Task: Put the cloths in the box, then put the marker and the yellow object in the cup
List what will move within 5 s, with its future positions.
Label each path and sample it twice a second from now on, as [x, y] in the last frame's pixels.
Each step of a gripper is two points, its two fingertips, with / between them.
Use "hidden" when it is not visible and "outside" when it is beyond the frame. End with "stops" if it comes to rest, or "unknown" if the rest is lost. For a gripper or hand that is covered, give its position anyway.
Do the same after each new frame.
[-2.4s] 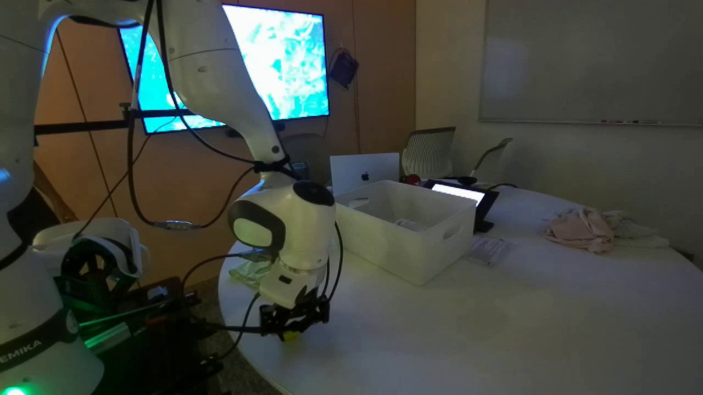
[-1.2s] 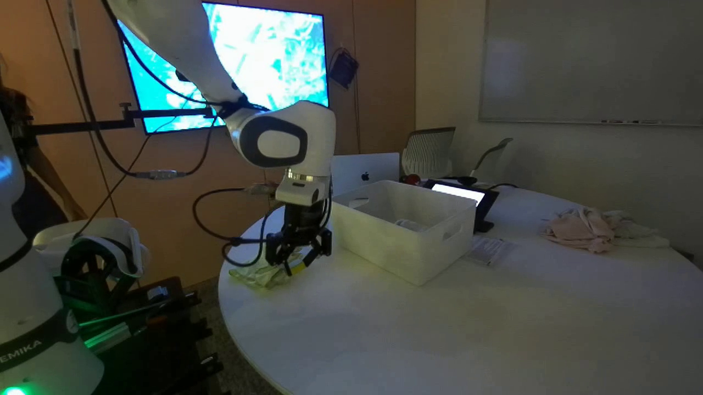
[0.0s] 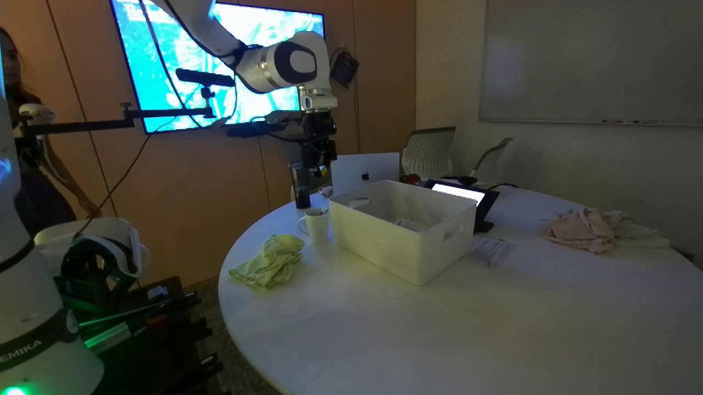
small yellow object: [323, 171] [320, 173] [317, 175] [312, 179] [309, 185] [309, 189] hidden hidden hidden hidden hidden
gripper: [320, 181]/[327, 178] [328, 179]/[330, 176] [326, 181]/[324, 179] [317, 186]/[314, 184] [315, 193]/[311, 191] [315, 198]/[311, 196] [318, 198]/[313, 197] [321, 197]/[313, 194] [318, 199]/[307, 193] [294, 216]/[287, 206] [281, 238]/[279, 221]

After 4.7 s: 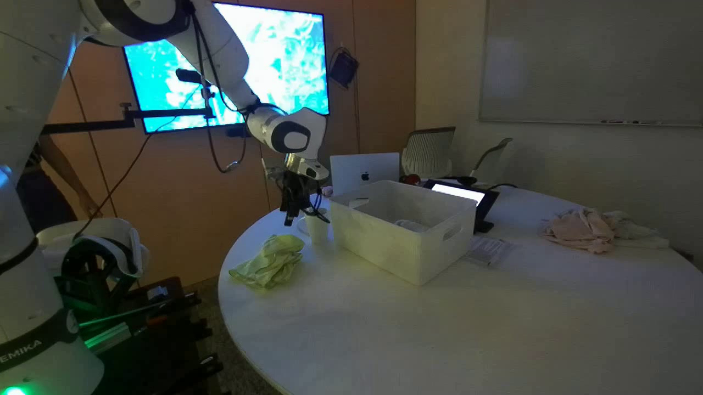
light green cloth: [268, 263] [268, 263] [268, 263] [268, 263] [266, 263] [269, 262] [281, 257] [298, 229] [305, 188] [324, 154] [354, 146]
gripper: [288, 225]/[283, 212] [279, 244]/[278, 226] [278, 249]/[277, 231] [277, 252]/[275, 233] [274, 252]/[273, 243] [276, 249]/[276, 247] [285, 240]/[286, 237] [293, 206]/[294, 205] [295, 151]/[296, 150] [312, 116]/[314, 117] [345, 110]/[345, 111]

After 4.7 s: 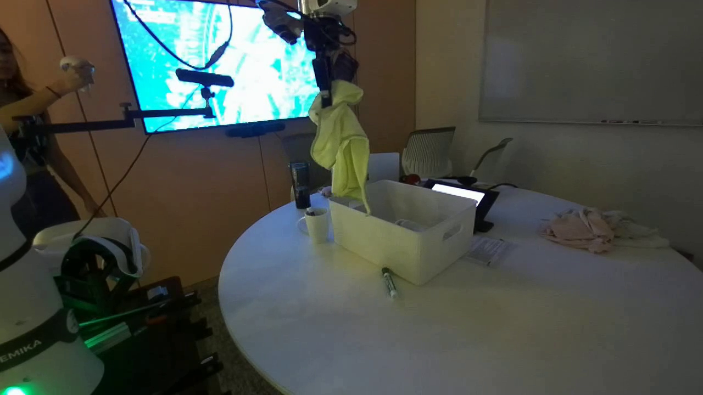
light green cloth: [342, 143] [364, 149] [378, 166] [378, 221] stops
gripper: [330, 109]/[330, 109] [352, 119]/[352, 119] [368, 135]/[367, 135] [372, 142]/[368, 141] [350, 164]/[344, 160] [324, 201]/[321, 190] [302, 228]/[307, 212] [301, 255]/[302, 236] [331, 284]/[317, 267] [364, 279]/[339, 269] [384, 266]/[353, 262]

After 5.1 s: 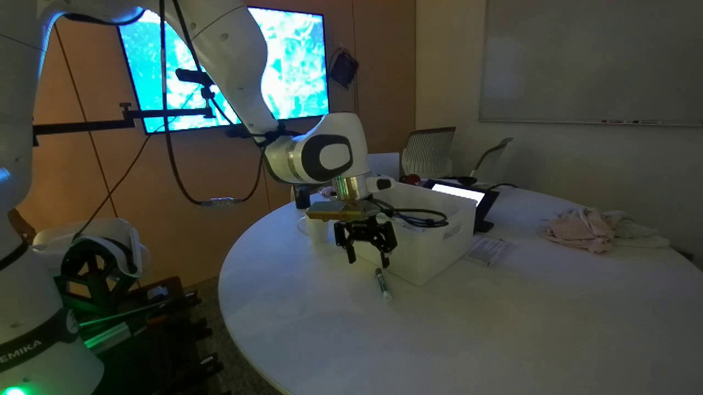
green and white marker: [383, 285] [383, 285] [383, 285] [383, 285] [383, 285] [383, 285] [383, 285] [382, 285] [380, 283] [380, 272] [379, 260]
gripper: [386, 266]/[354, 262] [390, 267]/[358, 265] [395, 269]/[362, 268] [394, 274]/[362, 273] [394, 280]/[362, 279] [394, 285]/[362, 283] [395, 287]/[363, 285] [391, 287]/[371, 286] [385, 286]/[378, 285] [387, 282]/[380, 282] [386, 264]/[379, 264]

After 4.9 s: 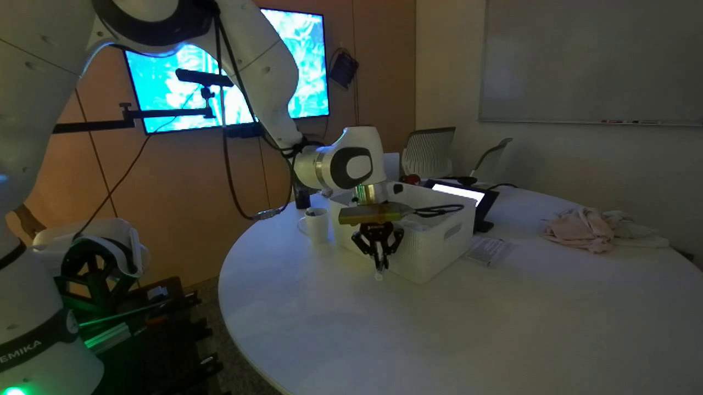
green and white marker: [380, 263] [372, 239] [359, 221] [344, 208] [328, 194] [318, 188] [312, 184] [310, 181] [309, 179] stops
gripper: [387, 267]/[380, 267] [379, 241]/[373, 242] [365, 219]/[359, 221] [350, 210]/[344, 212] [335, 196]/[329, 198] [324, 188]/[319, 190] [320, 183]/[315, 185] [319, 179]/[314, 181] [317, 177]/[312, 179] [317, 176]/[312, 177] [313, 173]/[308, 175]

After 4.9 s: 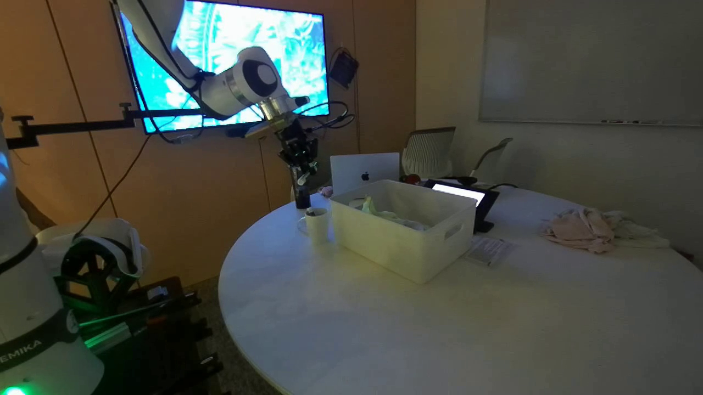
green and white marker: [306, 176] [305, 174] [304, 174] [303, 178] [300, 185] [297, 195] [299, 197] [302, 198] [305, 200] [308, 201] [313, 202]
gripper: [314, 174]/[309, 176] [312, 171]/[307, 172] [312, 171]/[308, 172] [311, 174]/[307, 174] [308, 181]/[304, 181] [301, 194]/[297, 193] [306, 192]/[302, 191] [308, 193]/[305, 192] [310, 198]/[307, 197] [316, 195]/[312, 194] [320, 198]/[316, 198]

